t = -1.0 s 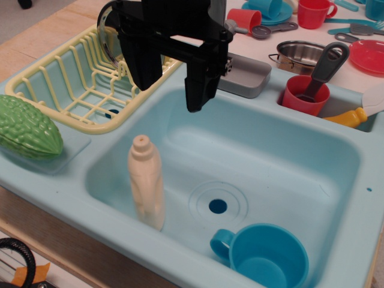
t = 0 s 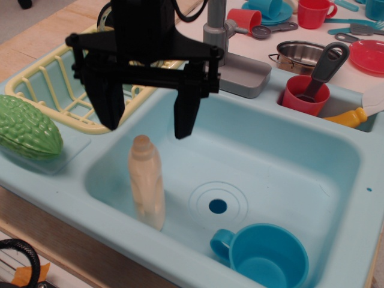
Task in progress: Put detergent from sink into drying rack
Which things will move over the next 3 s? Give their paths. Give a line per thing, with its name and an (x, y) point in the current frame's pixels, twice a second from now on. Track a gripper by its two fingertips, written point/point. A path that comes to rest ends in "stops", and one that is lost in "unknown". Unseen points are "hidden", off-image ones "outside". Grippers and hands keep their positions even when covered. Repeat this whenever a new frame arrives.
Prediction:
cream detergent bottle: (147, 183) (147, 183) (147, 183) (150, 175) (146, 127) (100, 50) (107, 81)
black gripper: (112, 128)/(181, 137) (112, 169)/(182, 169) (118, 176)/(185, 172) (127, 172)/(171, 169) (122, 122)/(167, 121) (74, 34)/(116, 37) (49, 16)/(101, 21)

